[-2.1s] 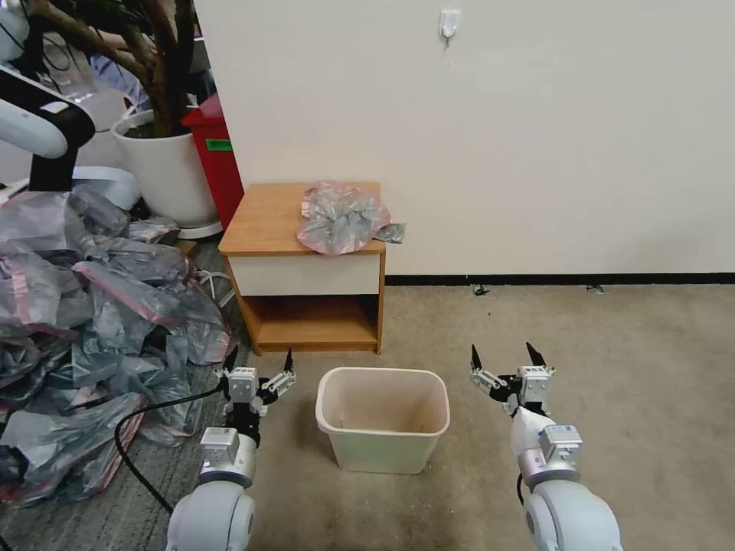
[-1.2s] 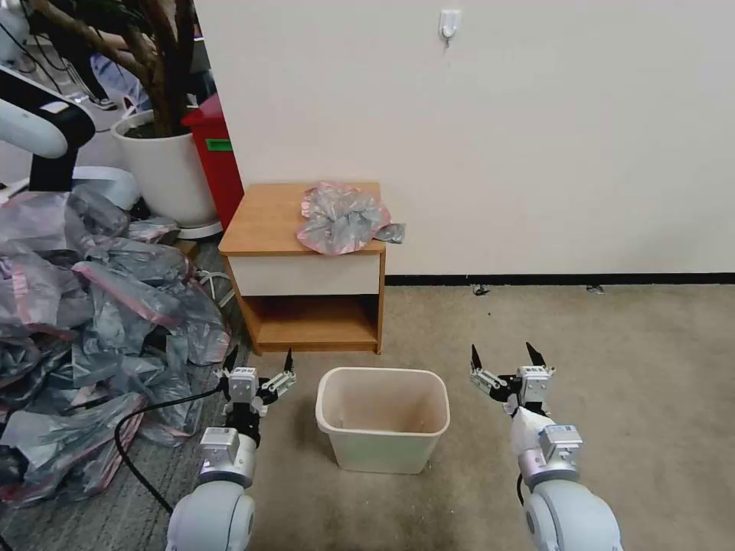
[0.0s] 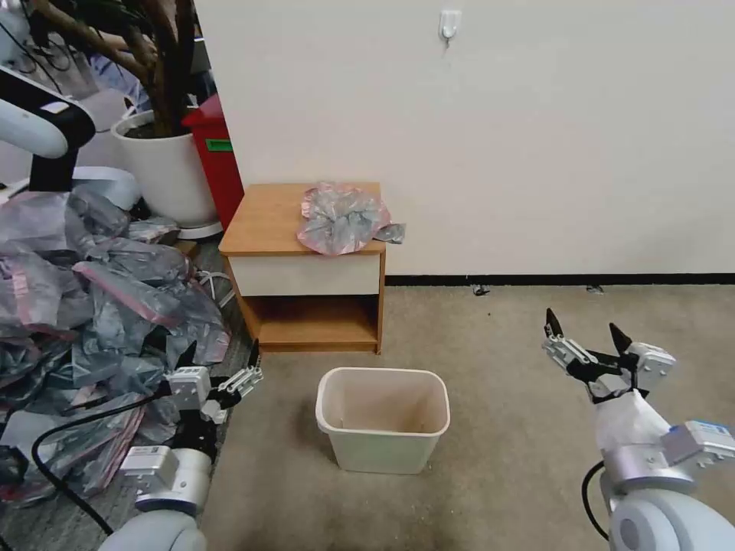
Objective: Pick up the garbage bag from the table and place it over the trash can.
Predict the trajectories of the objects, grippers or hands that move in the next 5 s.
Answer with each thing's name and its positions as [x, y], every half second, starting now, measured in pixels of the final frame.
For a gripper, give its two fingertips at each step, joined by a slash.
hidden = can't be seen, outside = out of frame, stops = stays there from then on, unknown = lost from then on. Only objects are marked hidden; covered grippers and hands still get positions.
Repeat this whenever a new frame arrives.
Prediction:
robot's left gripper: [199, 344]/[259, 342] [211, 348]/[268, 346] [207, 350]/[264, 348] [183, 359]/[243, 354] [165, 368]/[229, 362] [162, 371]/[227, 364] [163, 374]/[228, 368] [161, 376]/[226, 369] [161, 379]/[226, 371] [165, 385]/[228, 377] [167, 384]/[230, 377]
robot's right gripper: [609, 326]/[548, 310] [511, 310]/[485, 279] [438, 302]/[429, 264] [429, 275]/[420, 238] [410, 263]/[398, 227] [408, 258]/[395, 223] [408, 260]/[395, 228] [403, 252]/[391, 223] [399, 243]/[394, 231] [400, 236]/[400, 236] [395, 240]/[395, 240]

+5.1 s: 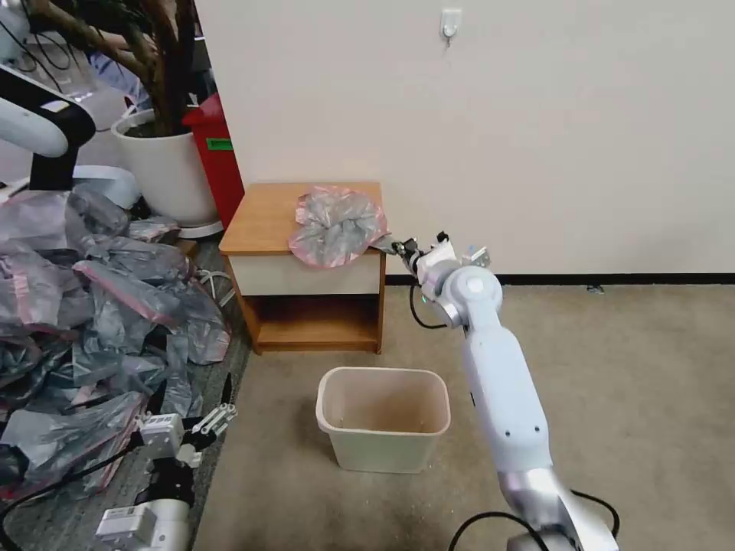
gray garbage bag with pink rim: [339, 226] [326, 296] [314, 366] [309, 408] [316, 409] [338, 403] [352, 398] stops
robot's left gripper: [167, 383]/[230, 376] [174, 381]/[235, 374] [176, 380]/[237, 373] [173, 372]/[235, 367] [176, 371]/[238, 367] [190, 370]/[250, 368] [236, 361]/[291, 371] [305, 375]/[352, 376] [322, 391]/[370, 386] [325, 396]/[372, 388] [316, 405]/[362, 396]
robot's right gripper: [395, 245]/[395, 245] [410, 273]/[410, 273] [360, 372]/[360, 372] [376, 390]/[376, 390] [389, 394]/[376, 387] [421, 384]/[388, 367] [427, 382]/[390, 361] [442, 381]/[405, 359] [444, 386]/[408, 363] [446, 392]/[409, 368] [450, 393]/[413, 370]

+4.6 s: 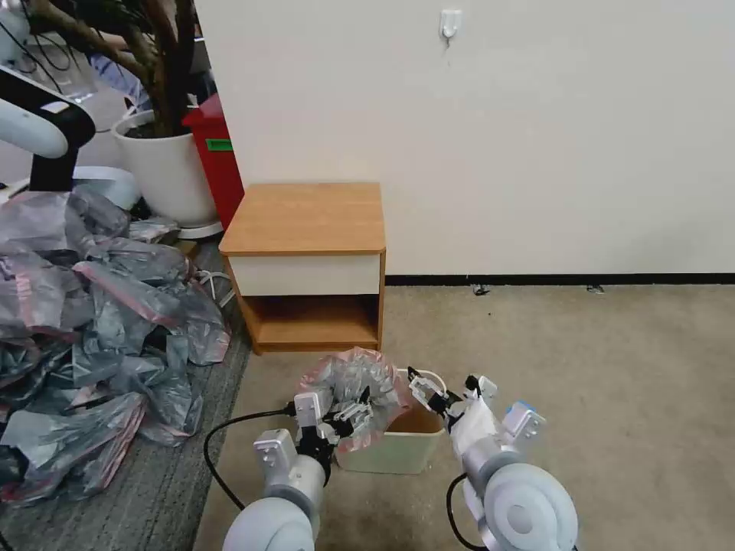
gray garbage bag with pink rim: [354, 397] [354, 397] [354, 396] [354, 396] [354, 397] [353, 397] [353, 398] [353, 399] [354, 405] [352, 414] [344, 407]
robot's left gripper: [323, 397]/[370, 389] [314, 406]/[361, 397] [312, 410]/[358, 401] [318, 409]/[350, 403] [316, 413]/[347, 407] [309, 412]/[339, 404] [310, 411]/[336, 405] [308, 412]/[332, 408] [319, 416]/[333, 414] [317, 420]/[323, 419] [309, 399]/[313, 399]
robot's right gripper: [447, 392]/[410, 369] [450, 393]/[414, 370] [448, 392]/[419, 373] [452, 393]/[424, 374] [456, 393]/[428, 374] [457, 393]/[428, 374] [462, 393]/[433, 373] [461, 393]/[433, 373] [463, 395]/[437, 376] [466, 396]/[440, 376] [459, 385]/[421, 366]

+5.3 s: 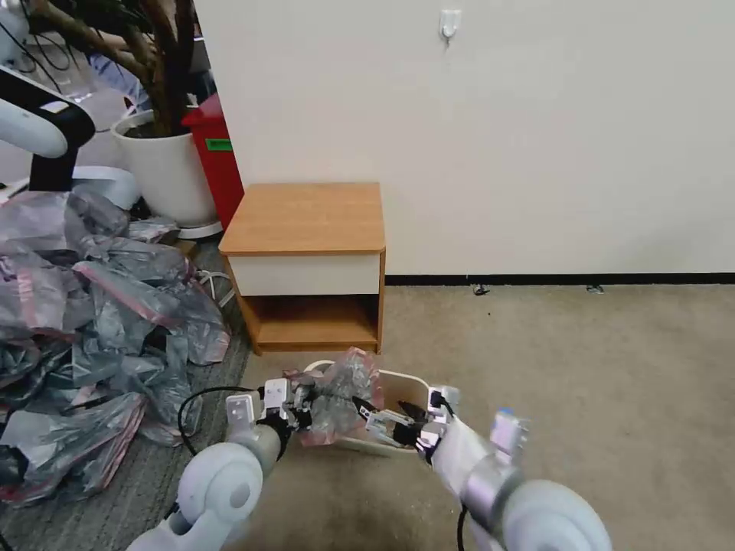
gray garbage bag with pink rim: [338, 401] [325, 403] [324, 404] [324, 404] [326, 406] [328, 409] [333, 410] [343, 408] [354, 401] [361, 392] [365, 386]
cream plastic trash can: [364, 411] [357, 412] [357, 413] [358, 414] [362, 415] [367, 417] [368, 419] [370, 421] [374, 426] [379, 434] [379, 433]
robot's left gripper: [308, 399]/[311, 399] [295, 400]/[299, 400] [296, 401]/[300, 401] [298, 402]/[301, 402] [301, 404]/[304, 403] [306, 406]/[309, 405] [307, 408]/[310, 408] [310, 408]/[313, 408] [315, 412]/[318, 412] [322, 406]/[325, 406] [322, 399]/[325, 399]
robot's right gripper: [399, 403]/[356, 399] [387, 397]/[345, 395] [376, 398]/[335, 396] [369, 395]/[337, 393] [357, 396]/[346, 395] [352, 396]/[352, 396] [361, 384]/[361, 384] [377, 363]/[377, 363] [399, 355]/[399, 355] [410, 362]/[410, 362] [426, 371]/[426, 371]

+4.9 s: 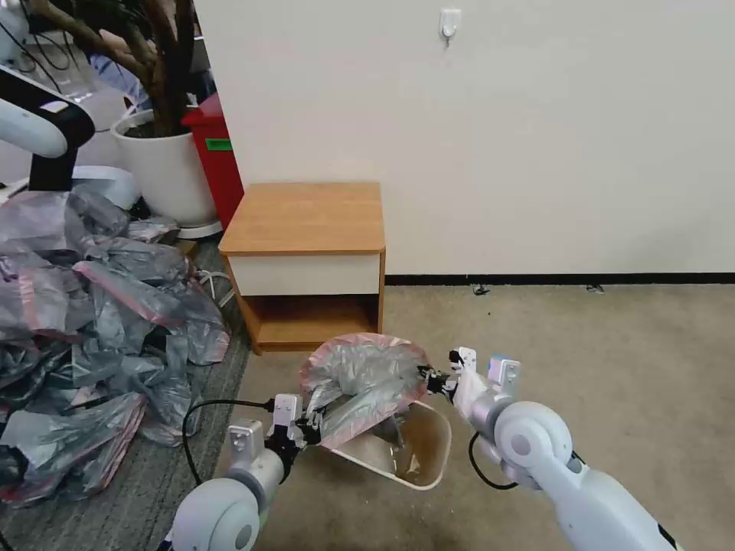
cream plastic trash can: [380, 434] [377, 427] [373, 420] [371, 413] [370, 406] [369, 401] [367, 397] [366, 395] [365, 388] stops
robot's left gripper: [323, 400]/[326, 401] [320, 395]/[323, 395] [319, 392]/[322, 392] [314, 385]/[317, 385] [315, 376]/[318, 376] [309, 364]/[312, 364] [311, 354]/[315, 354] [312, 354]/[315, 353] [310, 350]/[313, 349] [313, 357]/[316, 356] [312, 360]/[315, 359]
robot's right gripper: [422, 368]/[422, 368] [437, 377]/[436, 377] [442, 390]/[441, 390] [443, 405]/[443, 405] [443, 413]/[443, 413] [440, 418]/[440, 418] [433, 432]/[433, 432] [421, 439]/[421, 439] [423, 442]/[423, 442] [435, 432]/[416, 431] [437, 429]/[421, 428]

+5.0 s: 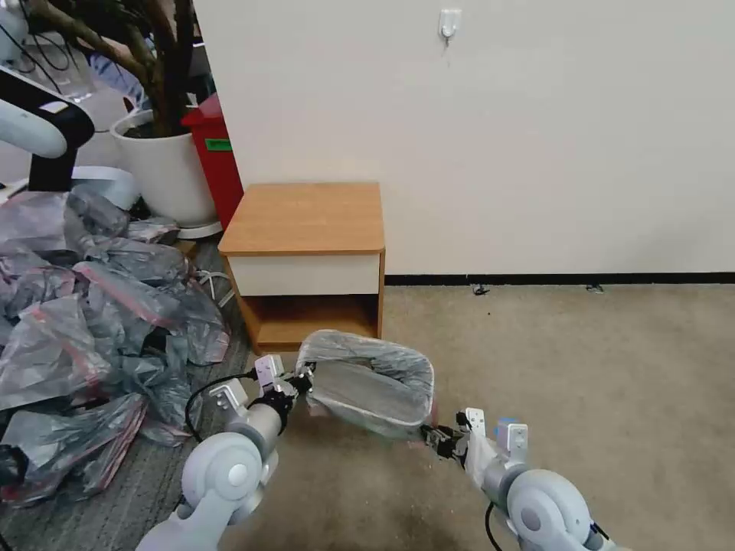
gray garbage bag with pink rim: [369, 386] [370, 388] [372, 395] [365, 394] [361, 390] [354, 387] [352, 384] [350, 382] [359, 388] [368, 399] [372, 404]
cream plastic trash can: [367, 387] [369, 389] [372, 396] [364, 395] [359, 393] [353, 389] [351, 386] [349, 383] [359, 389] [368, 401] [372, 405]
robot's left gripper: [312, 360]/[315, 359] [313, 370]/[316, 368] [318, 379]/[321, 377] [309, 380]/[312, 378] [305, 378]/[308, 377] [298, 375]/[300, 374] [290, 368]/[293, 367] [293, 363]/[296, 363] [310, 361]/[313, 361] [323, 370]/[326, 371] [325, 372]/[328, 373]
robot's right gripper: [437, 429]/[421, 428] [439, 426]/[428, 425] [441, 426]/[429, 425] [443, 420]/[431, 420] [445, 418]/[432, 416] [448, 407]/[435, 405] [472, 370]/[458, 367] [436, 357]/[436, 357] [401, 385]/[401, 386] [387, 401]/[387, 401] [386, 409]/[386, 409]

